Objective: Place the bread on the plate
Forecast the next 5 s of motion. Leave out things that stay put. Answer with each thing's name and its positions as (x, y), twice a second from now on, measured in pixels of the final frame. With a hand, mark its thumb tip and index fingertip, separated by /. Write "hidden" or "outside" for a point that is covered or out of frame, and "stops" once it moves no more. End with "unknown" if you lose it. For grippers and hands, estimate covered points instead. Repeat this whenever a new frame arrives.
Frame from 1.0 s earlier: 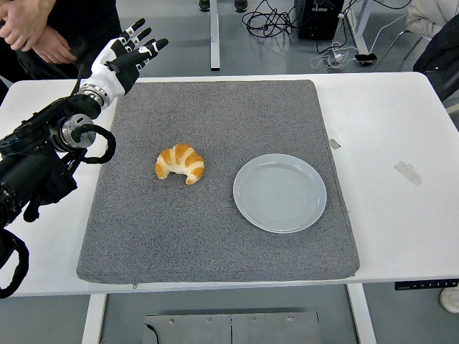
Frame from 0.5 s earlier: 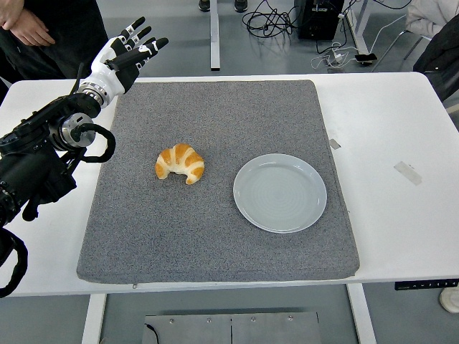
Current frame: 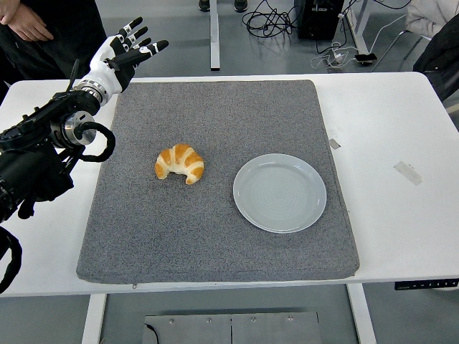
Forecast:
croissant: (180, 163) (180, 163) (180, 163) (180, 163) (180, 163) (180, 163) (180, 163) (181, 163) (180, 152) (182, 107) (191, 86)
white and black robot hand: (169, 43)/(142, 19) (173, 28)/(149, 1) (179, 103)/(178, 52) (168, 156)/(190, 100) (159, 174)/(192, 125) (170, 177)/(201, 131) (181, 179)/(211, 136) (187, 178)/(211, 143) (187, 165)/(204, 146) (189, 121)/(207, 101) (197, 100)/(216, 80)

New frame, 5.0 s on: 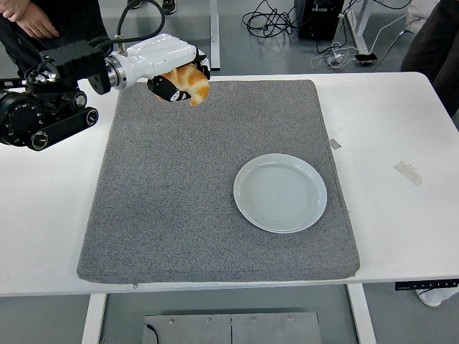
croissant: (184, 82) (262, 122) (264, 133) (272, 160) (268, 180) (264, 191) (262, 197) (265, 194) stops
white and black robot hand: (191, 97)/(209, 77) (265, 133)/(289, 119) (267, 145)/(290, 132) (274, 171)/(298, 160) (270, 190)/(295, 180) (266, 202)/(291, 191) (264, 208)/(291, 195) (275, 203)/(316, 175) (282, 155)/(321, 117) (251, 35)/(255, 22) (189, 6)/(161, 0)

